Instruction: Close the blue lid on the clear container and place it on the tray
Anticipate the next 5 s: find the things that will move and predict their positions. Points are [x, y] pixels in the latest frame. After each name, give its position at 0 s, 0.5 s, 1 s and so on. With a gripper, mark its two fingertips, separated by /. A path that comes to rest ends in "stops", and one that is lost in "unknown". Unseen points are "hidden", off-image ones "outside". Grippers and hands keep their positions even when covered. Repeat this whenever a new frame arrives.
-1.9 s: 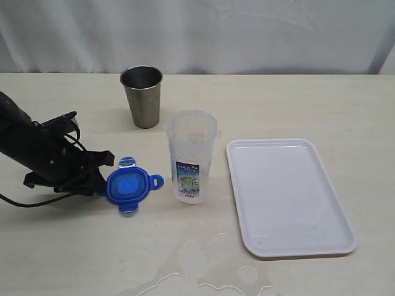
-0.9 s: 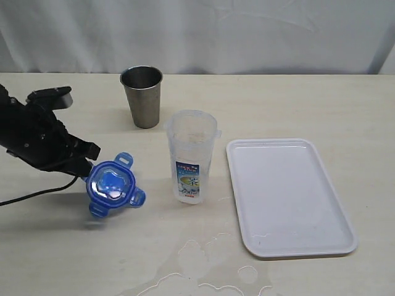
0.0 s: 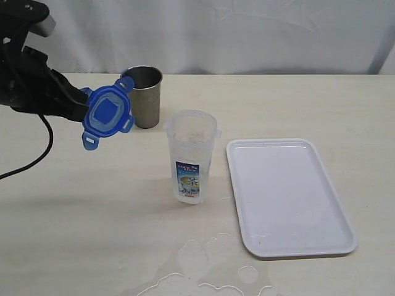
blue lid: [107, 112] [114, 63] [155, 55] [195, 48] [193, 63] [190, 77] [188, 92] [188, 89] [189, 85] stops
left gripper: [90, 98]/[87, 104] [98, 47]/[96, 52] [139, 41]/[136, 47] [180, 35]/[177, 41] [178, 50]/[175, 56] [177, 65]/[173, 71] [175, 80]/[172, 86] [174, 78]/[171, 84] [175, 73]/[172, 79] stops

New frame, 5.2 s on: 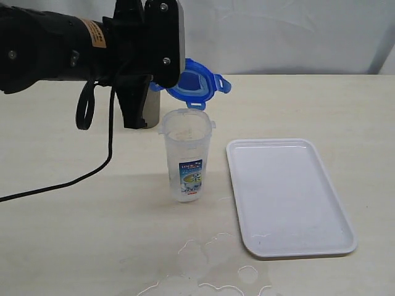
blue lid: [190, 82] [152, 52] [148, 41] [171, 78] [186, 82] [181, 83] hidden hidden hidden hidden hidden
left gripper: [176, 70]/[173, 76] [137, 37]/[134, 43] [135, 27]/[132, 33] [160, 65]/[157, 72] [177, 72]/[173, 78] [173, 75]/[170, 81] [180, 83]/[177, 89] [180, 90]/[177, 97] [180, 101]/[177, 107] [182, 114]/[179, 120] [184, 126]/[181, 133]

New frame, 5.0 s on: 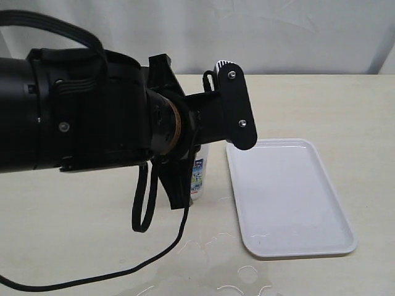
left gripper: [184, 126]/[181, 133] [184, 128]/[181, 134] [184, 130]/[181, 136] [178, 122]/[189, 151] [175, 118]/[196, 164] [174, 115]/[204, 172] [190, 96]/[236, 153] [168, 85]/[195, 121] [176, 90]/[198, 121] [185, 98]/[212, 131] [189, 106]/[222, 142]

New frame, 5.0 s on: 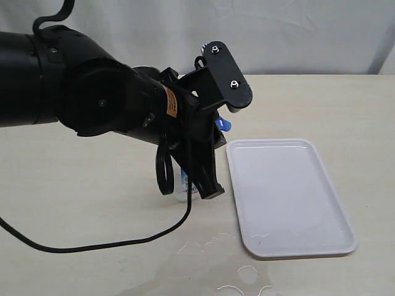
left gripper: [189, 106]/[222, 142] [190, 107]/[222, 143] [188, 103]/[221, 137] [184, 96]/[219, 125] [173, 89]/[207, 117] [157, 83]/[189, 113] [141, 77]/[170, 108] [126, 108]/[153, 125] [110, 149]/[135, 148] [99, 153]/[130, 147] [106, 142]/[141, 166]

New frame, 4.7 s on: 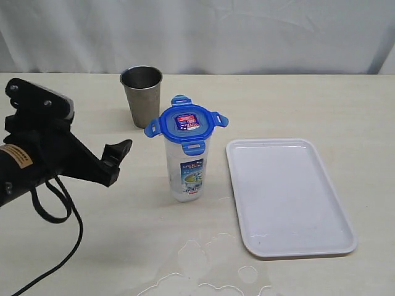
left gripper: [96, 146]/[131, 141] [113, 139]/[147, 183] [140, 154]/[167, 197] [165, 133]/[191, 179] [175, 136]/[201, 182] [183, 136]/[208, 180] [187, 137]/[210, 177] [191, 140]/[211, 176] [191, 141]/[211, 177] [192, 140]/[209, 176] [193, 139]/[207, 174]

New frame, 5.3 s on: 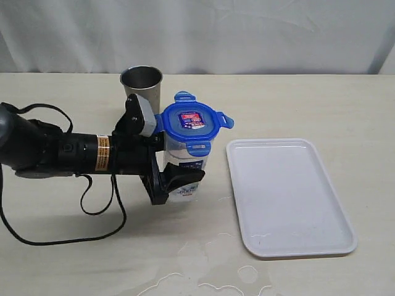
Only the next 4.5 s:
blue lid: [191, 122] [160, 94] [136, 74] [137, 77] [139, 84] [141, 90] [142, 95] [143, 98] stops
clear plastic container: [188, 155] [161, 132] [142, 115] [142, 118] [144, 123] [144, 126] [143, 129] stops
left gripper: [193, 139]/[206, 173] [171, 120]/[182, 151] [156, 106]/[164, 136] [157, 110]/[164, 140] [158, 116]/[164, 146] [158, 118]/[163, 149] [158, 120]/[162, 152] stops

